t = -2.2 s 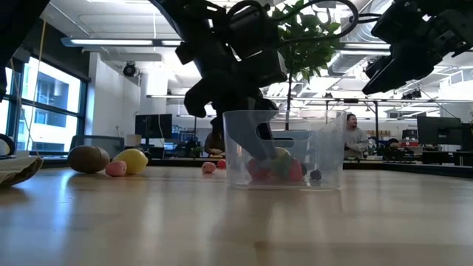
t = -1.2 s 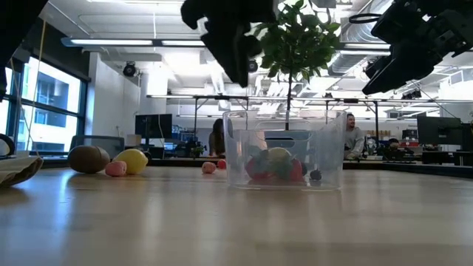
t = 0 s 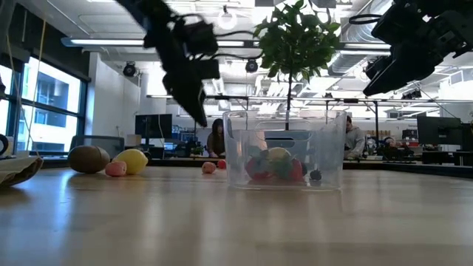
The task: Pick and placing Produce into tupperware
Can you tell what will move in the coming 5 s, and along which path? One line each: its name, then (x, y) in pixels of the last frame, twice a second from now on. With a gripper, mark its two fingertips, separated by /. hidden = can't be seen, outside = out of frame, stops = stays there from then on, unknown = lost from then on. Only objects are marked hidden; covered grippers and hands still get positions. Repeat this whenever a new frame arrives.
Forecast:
small pink fruit: (208, 168) (208, 168) (208, 168) (209, 168) (209, 168) (210, 168) (210, 168) (216, 144) (237, 132) (262, 123) (284, 122)
robot's left gripper: (206, 127)/(203, 126) (206, 136)/(203, 136) (211, 153)/(209, 153) (211, 165)/(208, 164) (214, 172)/(210, 172) (214, 172)/(210, 172) (213, 172)/(211, 172) (218, 151)/(217, 150) (238, 87)/(236, 86) (278, 83)/(276, 82) (287, 131)/(285, 131)

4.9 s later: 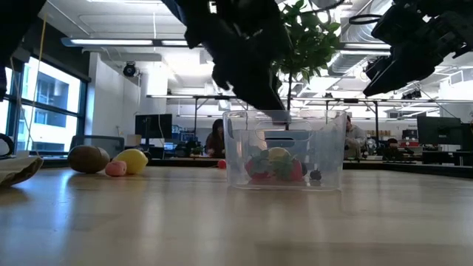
small pink fruit: (282, 117) (296, 141) (310, 165) (314, 171) stops
pale yellow round fruit: (278, 160) (276, 160) (274, 160) (263, 160) (255, 161) stops
robot's left gripper: (288, 123)/(285, 122) (289, 145)/(287, 145) (290, 145)/(286, 146) (289, 135)/(286, 133) (265, 87)/(263, 84) (237, 69)/(237, 67) (225, 104)/(225, 101) (224, 139)/(225, 139) (221, 153)/(222, 154) (222, 154)/(224, 155) (223, 157)/(225, 158)

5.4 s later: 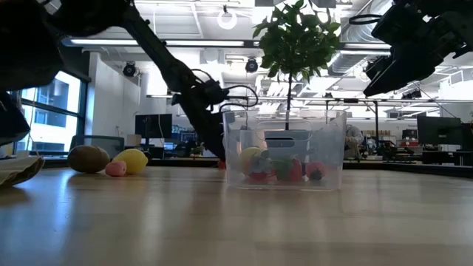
small red berry: (222, 164) (222, 164) (222, 164) (222, 164) (222, 164) (222, 164) (230, 148) (235, 119) (248, 97) (247, 95) (242, 95)
small potted tree: (293, 83) (293, 83) (293, 83) (293, 83) (293, 83) (293, 83) (293, 83) (294, 83) (299, 81) (286, 83) (275, 85)
robot's left gripper: (224, 161)/(226, 161) (222, 165)/(224, 165) (220, 166)/(222, 166) (223, 164)/(225, 164) (223, 164)/(225, 164) (224, 164)/(225, 164) (230, 148)/(231, 147) (231, 112)/(231, 110) (254, 95)/(252, 93) (249, 95)/(250, 92) (246, 95)/(246, 93)

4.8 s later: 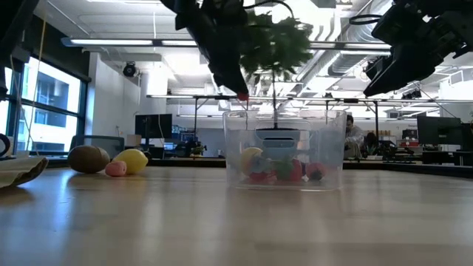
small red berry: (242, 95) (242, 94) (242, 92) (242, 73) (261, 82) (280, 119) (280, 128) (277, 149) (272, 175) stops
robot's left gripper: (245, 96)/(246, 93) (246, 95)/(246, 93) (245, 94)/(244, 91) (240, 67)/(240, 64) (267, 81)/(267, 79) (284, 126)/(282, 124) (284, 126)/(282, 125) (285, 126)/(282, 124) (287, 117)/(286, 113) (264, 76)/(264, 72) (234, 75)/(233, 72)

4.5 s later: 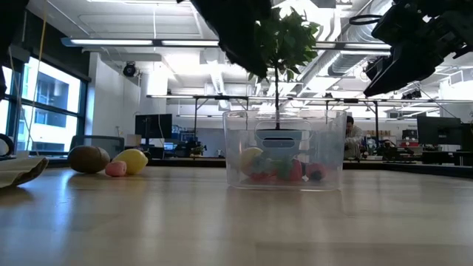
robot's left gripper: (264, 76)/(264, 72) (234, 75)/(233, 72) (209, 93)/(211, 90) (229, 116)/(230, 111) (242, 133)/(244, 128) (240, 139)/(244, 134) (243, 134)/(244, 134) (252, 147)/(252, 147) (254, 153)/(254, 153) (248, 157)/(248, 157) (234, 159)/(234, 159)

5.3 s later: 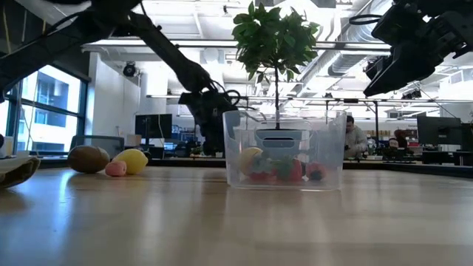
robot's left gripper: (230, 152)/(230, 152) (239, 153)/(239, 153) (247, 152)/(247, 152) (242, 157)/(242, 157) (231, 160)/(231, 160) (216, 155)/(216, 155) (188, 147)/(188, 147) (174, 152)/(174, 152) (199, 133)/(199, 133) (213, 123)/(213, 123) (215, 124)/(208, 127)

